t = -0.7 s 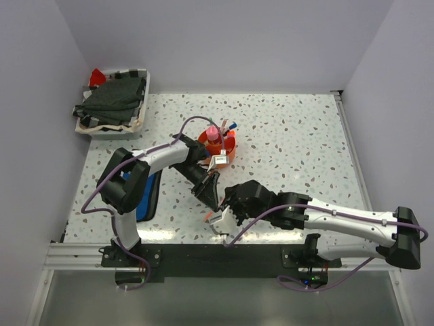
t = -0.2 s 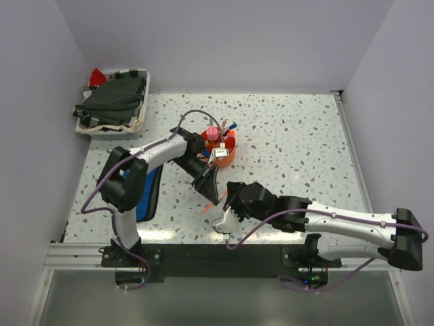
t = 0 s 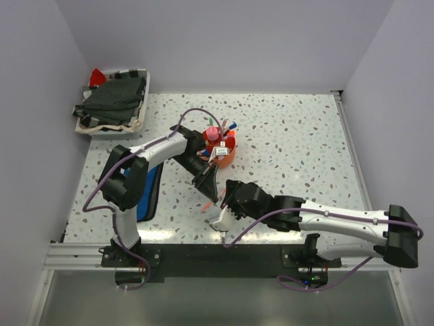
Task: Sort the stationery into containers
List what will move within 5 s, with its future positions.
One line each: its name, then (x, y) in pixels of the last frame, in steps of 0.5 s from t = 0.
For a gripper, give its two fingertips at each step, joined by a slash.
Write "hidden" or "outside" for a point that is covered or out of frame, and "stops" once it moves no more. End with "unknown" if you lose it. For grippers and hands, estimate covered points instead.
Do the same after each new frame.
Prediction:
orange pen: (214, 200) (213, 200) (212, 200) (212, 200) (212, 165) (212, 130) (213, 106) (217, 106) (221, 105) (220, 105) (229, 131)
robot's left gripper: (219, 201)/(218, 201) (218, 199)/(218, 199) (219, 200)/(219, 200) (217, 202)/(217, 202) (221, 199)/(220, 200) (220, 146)/(220, 146) (216, 109)/(216, 109) (218, 105)/(219, 106) (224, 110)/(224, 111) (224, 110)/(224, 112) (183, 118)/(192, 124)
robot's right gripper: (227, 184)/(226, 183) (226, 184)/(225, 183) (226, 186)/(226, 185) (225, 188)/(224, 186) (238, 181)/(234, 168) (248, 132)/(265, 112) (234, 97)/(244, 93) (221, 97)/(229, 91) (218, 95)/(224, 92) (220, 92)/(220, 91) (226, 112)/(227, 112)

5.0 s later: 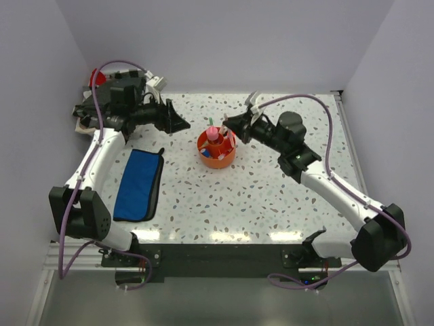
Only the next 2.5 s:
orange pen: (229, 132) (227, 139) (225, 147) (222, 154) stops
robot's left gripper: (181, 119)/(190, 125) (175, 123)/(185, 128) (174, 125)/(184, 130) (174, 126)/(184, 131) (172, 124)/(183, 130) (148, 117)/(170, 126)
robot's right gripper: (224, 121)/(224, 120) (216, 138)/(216, 137) (212, 144)/(212, 143) (213, 155)/(215, 147) (221, 135)/(232, 117) (272, 143)/(296, 135)

